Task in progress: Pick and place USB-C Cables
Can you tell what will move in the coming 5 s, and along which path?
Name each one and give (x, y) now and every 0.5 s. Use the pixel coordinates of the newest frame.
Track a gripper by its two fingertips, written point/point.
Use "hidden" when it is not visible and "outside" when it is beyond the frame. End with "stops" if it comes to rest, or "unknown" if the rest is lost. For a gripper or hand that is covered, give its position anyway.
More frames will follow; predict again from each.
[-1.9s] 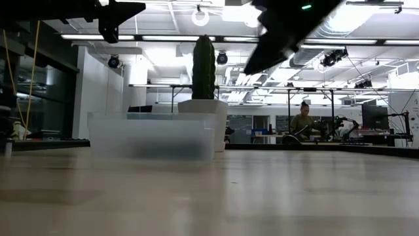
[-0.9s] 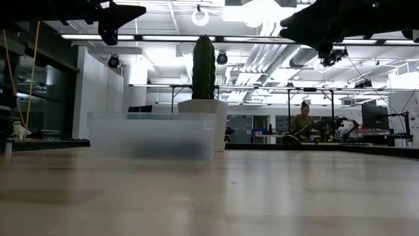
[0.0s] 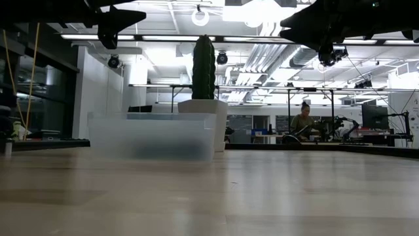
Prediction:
robot's right gripper: (279, 24)/(279, 34) (279, 24)/(279, 34) (279, 24)/(279, 34) outside/(281, 5) outside outside outside outside outside outside outside

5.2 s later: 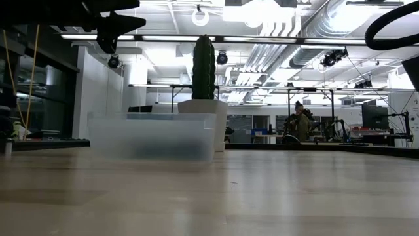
coiled white USB-C cable with red tie: hidden hidden (403, 63) (344, 66) (314, 50) (311, 26) (313, 21) (289, 28) (241, 34) (191, 68) (183, 92)
robot's right gripper: outside outside (416, 58)/(413, 59) (319, 69)/(317, 69) (307, 39)/(307, 40) (310, 11)/(308, 12) (313, 7)/(312, 8) (295, 9)/(293, 10) (239, 19)/(238, 21) (184, 61)/(184, 62) (175, 89)/(175, 90)

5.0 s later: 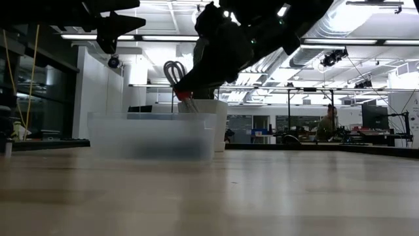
coiled white USB-C cable with red tie: (183, 92) (186, 96) (188, 100) (191, 104) (191, 104) (189, 112) (181, 141) stops
robot's right gripper: (175, 89)/(175, 90) (180, 96)/(180, 98) (185, 103)/(185, 105) (185, 103)/(185, 105) (185, 104)/(185, 105) (185, 104)/(186, 106) (183, 101)/(185, 105) (182, 100)/(185, 106) (182, 100)/(185, 106) (187, 58)/(190, 68) outside/(222, 15)

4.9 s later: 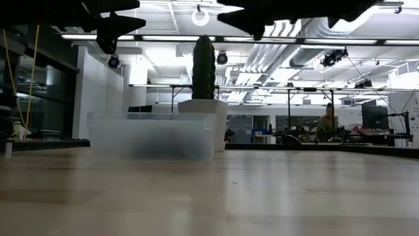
robot's left gripper: (143, 20)/(137, 6) (143, 20)/(138, 6) (141, 27)/(135, 13) (117, 16)/(117, 15) (114, 16)/(114, 16) (109, 35)/(109, 35) (110, 35)/(110, 35) (103, 19)/(103, 19) (100, 24)/(100, 24) (103, 47)/(103, 47) (102, 48)/(102, 48)
robot's right gripper: (215, 2)/(216, 19) (226, 1)/(226, 18) (226, 2)/(226, 19) (226, 3)/(226, 20) (226, 5)/(226, 21) (226, 7)/(226, 24) (226, 10)/(226, 26) (227, 11)/(226, 28) (227, 12)/(226, 29) (227, 12)/(226, 29) (226, 16)/(227, 32)

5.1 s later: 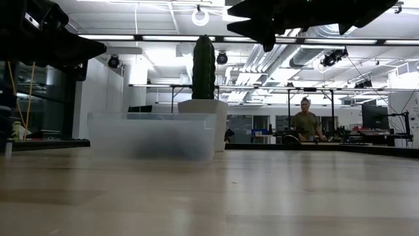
robot's right gripper: (226, 14)/(227, 28) (239, 19)/(239, 19) (275, 3)/(275, 3) (303, 10)/(303, 10) (334, 14)/(334, 14) (329, 27)/(329, 27) (328, 40)/(328, 40) (330, 60)/(330, 60) stops

